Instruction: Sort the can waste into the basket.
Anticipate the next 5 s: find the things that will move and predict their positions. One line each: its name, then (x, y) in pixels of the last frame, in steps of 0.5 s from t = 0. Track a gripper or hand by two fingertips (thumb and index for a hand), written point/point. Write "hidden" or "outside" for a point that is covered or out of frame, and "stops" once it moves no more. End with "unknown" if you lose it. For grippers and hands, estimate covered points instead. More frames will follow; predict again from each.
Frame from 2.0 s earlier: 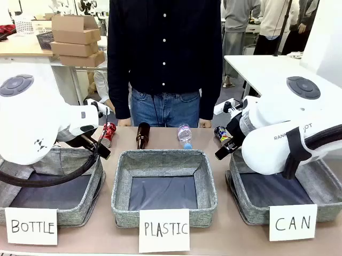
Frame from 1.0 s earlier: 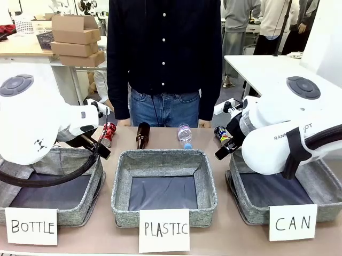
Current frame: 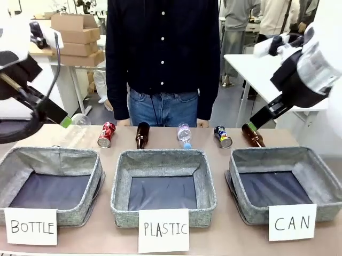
large clear plastic bottle: (73, 132) (73, 132) (73, 132) (73, 132) (75, 126) (145, 11) (152, 12) (166, 152) (165, 189) stops
hand on the left: (129, 130)/(123, 134) (129, 130)/(124, 134) (122, 127)/(115, 131) (82, 113)/(68, 114) (90, 123)/(69, 123) (152, 16)/(131, 2) (160, 13)/(137, 2) (163, 133)/(160, 145) (152, 117)/(150, 125) (128, 125)/(124, 129) (124, 130)/(119, 134)
hand on the right: (198, 129)/(202, 133) (198, 129)/(202, 133) (198, 129)/(202, 133) (198, 129)/(201, 133) (199, 129)/(203, 133) (196, 128)/(200, 133) (199, 128)/(203, 133) (202, 127)/(206, 130) (200, 126)/(204, 130) (186, 126)/(190, 131) (183, 127)/(187, 131)
robot's left gripper: (67, 124)/(43, 107) (61, 103)/(51, 106) (45, 78)/(54, 107) (45, 80)/(53, 109) stops
robot's right gripper: (277, 113)/(252, 126) (265, 125)/(252, 118) (297, 99)/(311, 65) (293, 105)/(307, 70) (289, 110)/(296, 78) (250, 114)/(231, 107) (249, 118)/(228, 116) (237, 121)/(217, 119) (233, 127)/(215, 127) (230, 135)/(212, 136) (224, 138)/(219, 138)

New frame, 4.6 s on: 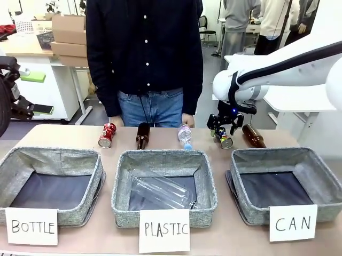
brown glass bottle: (143, 136) (143, 136) (144, 134) (149, 130) (158, 85) (158, 0) (146, 18) (86, 133) (56, 186) stops
black Pepsi can: (223, 137) (224, 137) (225, 134) (228, 127) (248, 128) (287, 151) (283, 158) (273, 180) (267, 193) stops
hand on the left: (123, 130)/(118, 134) (124, 130)/(119, 134) (131, 129)/(125, 133) (148, 127)/(138, 132) (165, 87)/(154, 91) (162, 4)/(160, 9) (152, 21)/(148, 28) (99, 135)/(76, 137) (83, 147)/(62, 151) (101, 124)/(89, 129) (118, 128)/(111, 133)
hand on the right: (183, 126)/(187, 131) (183, 127)/(187, 131) (186, 127)/(189, 131) (191, 128)/(195, 132) (195, 128)/(198, 132) (193, 128)/(197, 132) (192, 129)/(196, 133) (192, 127)/(196, 130) (192, 126)/(195, 129) (189, 126)/(192, 129) (185, 126)/(189, 130)
robot's right gripper: (230, 135)/(212, 135) (229, 137)/(215, 138) (226, 139)/(219, 140) (226, 136)/(219, 136) (250, 128)/(245, 130) (286, 159)/(283, 162) (285, 155)/(277, 161) (284, 156)/(277, 161) (281, 152)/(272, 156) (278, 118)/(285, 100) (277, 112)/(287, 89)

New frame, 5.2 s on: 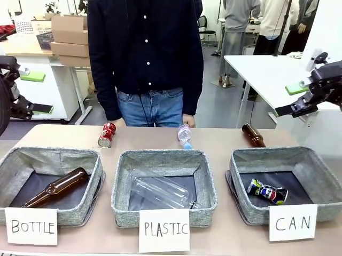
red soda can: (107, 134) (107, 134) (107, 134) (107, 134) (107, 134) (107, 134) (107, 134) (107, 134) (107, 134) (98, 129) (84, 121)
small water bottle with blue cap: (185, 136) (185, 136) (185, 136) (185, 136) (178, 81) (171, 17) (171, 45) (175, 119) (178, 179) stops
hand on the left: (125, 130)/(120, 134) (130, 130)/(125, 134) (135, 130)/(130, 134) (137, 130)/(132, 134) (136, 130)/(131, 134) (135, 130)/(130, 134) (134, 129)/(129, 134) (134, 129)/(128, 134) (133, 129)/(127, 134) (129, 130)/(123, 135) (124, 131)/(119, 136)
hand on the right: (184, 126)/(188, 130) (188, 127)/(191, 130) (188, 126)/(195, 131) (177, 128)/(194, 135) (170, 81)/(180, 86) (165, 18)/(172, 21) (169, 38)/(173, 42) (175, 100)/(177, 109) (183, 134)/(182, 145) (188, 110)/(186, 115) (185, 120)/(187, 123)
robot's left gripper: (44, 80)/(52, 109) (44, 80)/(52, 109) (56, 85)/(57, 110) (111, 113)/(91, 119) (109, 124)/(89, 126) (112, 129)/(92, 130) (121, 138)/(102, 139) (113, 139)/(107, 140) (111, 140)/(108, 140) (113, 140)/(105, 140) (105, 129)/(97, 130)

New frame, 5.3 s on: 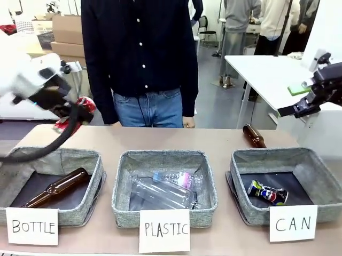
red soda can: (75, 116) (54, 120) (92, 119) (207, 112) (272, 152) (273, 152) (273, 153) (273, 162) (273, 172) (275, 179) (275, 179)
brown glass bottle: (254, 137) (254, 137) (254, 137) (254, 137) hidden hidden (166, 5) stops
hand on the left: (121, 131)/(116, 136) (124, 130)/(119, 135) (135, 130)/(130, 135) (136, 130)/(131, 135) (135, 130)/(130, 135) (135, 130)/(130, 135) (135, 131)/(130, 135) (135, 131)/(130, 135) (135, 131)/(130, 135) (135, 130)/(130, 135) (138, 118)/(134, 123)
hand on the right: (184, 126)/(188, 129) (185, 125)/(188, 128) (206, 125)/(208, 130) (245, 140)/(262, 140) outside outside (170, 2)/(158, 9) stops
robot's left gripper: (89, 127)/(85, 126) (74, 129)/(73, 129) (104, 124)/(104, 124) (234, 123)/(234, 122) (289, 171)/(289, 171) (278, 173)/(277, 172) (286, 165)/(283, 160) (290, 172)/(282, 156) (290, 171)/(280, 153) (289, 166)/(277, 147) (238, 136)/(226, 126)
robot's right gripper: (279, 112)/(289, 90) (279, 112)/(288, 90) (302, 94)/(314, 71) outside outside outside outside outside outside outside outside

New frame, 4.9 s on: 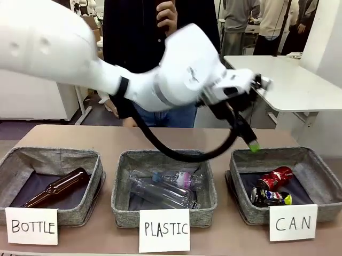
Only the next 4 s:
brown glass bottle: (165, 5) (162, 5) (159, 4) (145, 4) (83, 87) (28, 174) (31, 189) stops
hand on the left: (136, 130)/(131, 134) (145, 71)/(145, 75) (153, 13)/(160, 16) (147, 2)/(153, 8) (91, 90)/(76, 93) (30, 161)/(12, 164) (53, 148)/(38, 150) (130, 129)/(125, 133) outside
hand on the right: (169, 2)/(157, 9) (169, 3)/(163, 5) (169, 4)/(170, 2) (189, 103)/(193, 106) (189, 127)/(193, 130) (189, 125)/(193, 128) (187, 126)/(190, 128) stops
robot's left gripper: (253, 147)/(242, 133) (164, 93)/(151, 91) (85, 104)/(82, 114) (77, 103)/(77, 117) stops
robot's right gripper: outside (334, 104)/outside (248, 102)/(257, 77) (242, 107)/(248, 83) (243, 105)/(249, 81) stops

